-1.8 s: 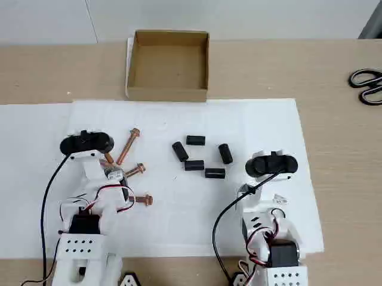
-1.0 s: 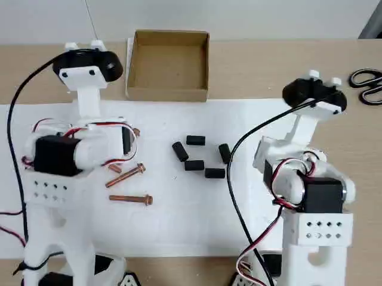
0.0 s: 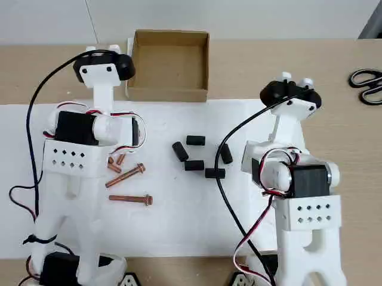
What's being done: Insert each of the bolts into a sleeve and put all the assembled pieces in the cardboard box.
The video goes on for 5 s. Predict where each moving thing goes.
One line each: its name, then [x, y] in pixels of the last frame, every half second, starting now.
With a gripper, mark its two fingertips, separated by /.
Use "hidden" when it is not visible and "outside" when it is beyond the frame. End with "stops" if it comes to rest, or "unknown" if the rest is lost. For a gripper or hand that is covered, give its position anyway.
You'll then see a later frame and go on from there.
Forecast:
left gripper: [122, 133]/[118, 133] [123, 138]/[119, 138] [124, 139]/[119, 139] [114, 141]/[107, 140] [116, 143]/[106, 141] [122, 145]/[109, 141] [131, 144]/[115, 139] [136, 145]/[120, 138] [135, 148]/[120, 141] [136, 148]/[121, 141] [137, 146]/[126, 141]
right gripper: [263, 157]/[267, 159] [260, 164]/[265, 165] [259, 163]/[264, 164] [257, 164]/[262, 165] [253, 164]/[258, 165] [248, 164]/[254, 165] [248, 164]/[256, 164] [256, 165]/[265, 165] stops

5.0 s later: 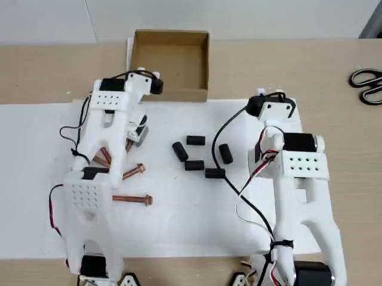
copper bolt: [128, 147] [130, 147] [122, 142] [114, 138] [107, 143] [107, 144] stops
black sleeve: [226, 154] [226, 154] [226, 154] [226, 154] [226, 154] [226, 154] [228, 153] [231, 153] [232, 152] stops
left gripper: [137, 146]/[126, 141] [136, 145]/[128, 142] [128, 138]/[119, 135] [119, 131]/[111, 129] [113, 136]/[104, 135] [113, 137]/[105, 135] [113, 137]/[105, 135] [113, 138]/[105, 136] stops
right gripper: [257, 166]/[266, 166] [257, 166]/[266, 166] [251, 163]/[261, 163] [245, 160]/[255, 159] [222, 152]/[235, 148] [208, 151]/[222, 146] [214, 151]/[228, 146] [220, 152]/[234, 147] [224, 153]/[238, 147] [225, 153]/[238, 148] [227, 152]/[239, 147]

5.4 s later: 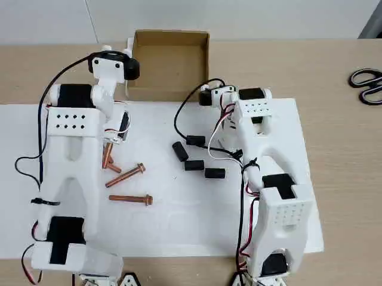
copper bolt: [109, 149] [115, 140] [113, 131] [103, 139] [101, 149] [112, 156] [133, 164] [138, 168] [148, 177] [147, 175] [144, 171]
black sleeve: [235, 150] [242, 137] hidden [223, 147] [208, 160] [187, 177] [167, 192] [170, 196] [168, 196] [162, 195] [159, 198]
left gripper: [115, 142]/[106, 140] [121, 133]/[112, 131] [117, 117]/[107, 116] [104, 121]/[92, 123] [99, 131]/[87, 137] [109, 140]/[98, 146] [130, 150]/[119, 157] [136, 153]/[124, 160] [147, 162]/[135, 167] [146, 160]/[134, 165] [143, 156]/[131, 162]
right gripper: [229, 151]/[241, 146] [236, 138]/[248, 134] [252, 130]/[266, 127] [233, 143]/[247, 140] [200, 164]/[215, 159] [178, 181]/[194, 174] [159, 197]/[174, 189] [162, 202]/[177, 193] [160, 202]/[175, 193] [153, 201]/[169, 192] [152, 204]/[167, 193]

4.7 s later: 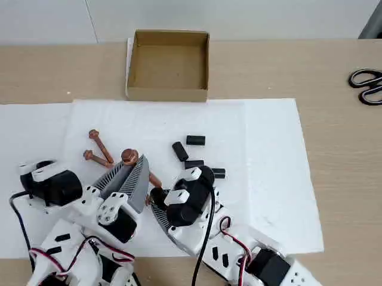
copper bolt: [144, 170] [144, 172] [144, 175] [146, 180] [152, 189] [158, 199] [159, 200] [160, 198] stops
left gripper: [143, 155]/[131, 161] [143, 157]/[131, 162] [144, 159]/[133, 163] [147, 165]/[135, 168] [153, 174]/[140, 178] [159, 185]/[147, 186] [163, 186]/[148, 186] [166, 184]/[148, 183] [167, 185]/[148, 183] [167, 187]/[147, 184] [166, 189]/[146, 183]
right gripper: [152, 204]/[167, 193] [152, 204]/[167, 193] [152, 204]/[167, 193] [151, 204]/[167, 194] [154, 207]/[168, 195] [157, 210]/[172, 198] [159, 210]/[173, 199] stops

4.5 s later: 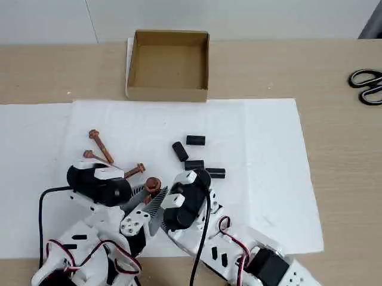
copper bolt: [161, 199] [163, 199] [165, 200] [166, 201] [167, 203] [167, 204] [183, 189] [206, 149] [194, 91] [180, 55] [185, 54]
black sleeve: hidden hidden hidden hidden [166, 201] [165, 201] [182, 186] [205, 146] [193, 88] [180, 52] [185, 51]
left gripper: [167, 187]/[147, 184] [166, 189]/[146, 183] [166, 191]/[145, 182] [166, 194]/[147, 183] [168, 200]/[153, 185] [145, 175]/[139, 171] [103, 153]/[99, 152] [68, 149]/[64, 150] [58, 151]/[54, 151] stops
right gripper: [160, 210]/[174, 198] [160, 208]/[175, 197] [160, 207]/[175, 196] [160, 205]/[174, 195] [157, 203]/[173, 195] [156, 202]/[173, 195] [172, 186]/[189, 181] [194, 146]/[211, 143] [184, 92]/[201, 88] [173, 57]/[187, 54] [178, 55]/[191, 52]

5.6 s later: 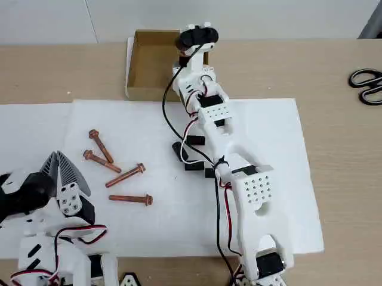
copper bolt: [184, 63] hidden hidden hidden [190, 77] stops
black sleeve: [184, 61] hidden hidden hidden hidden [190, 82] stops
right gripper: [177, 65]/[190, 62] [176, 63]/[195, 60] [172, 60]/[190, 57] [181, 92]/[197, 89] [194, 120]/[201, 109] [200, 142]/[200, 127] [201, 143]/[200, 129] [195, 144]/[194, 129] [196, 148]/[195, 133] stops

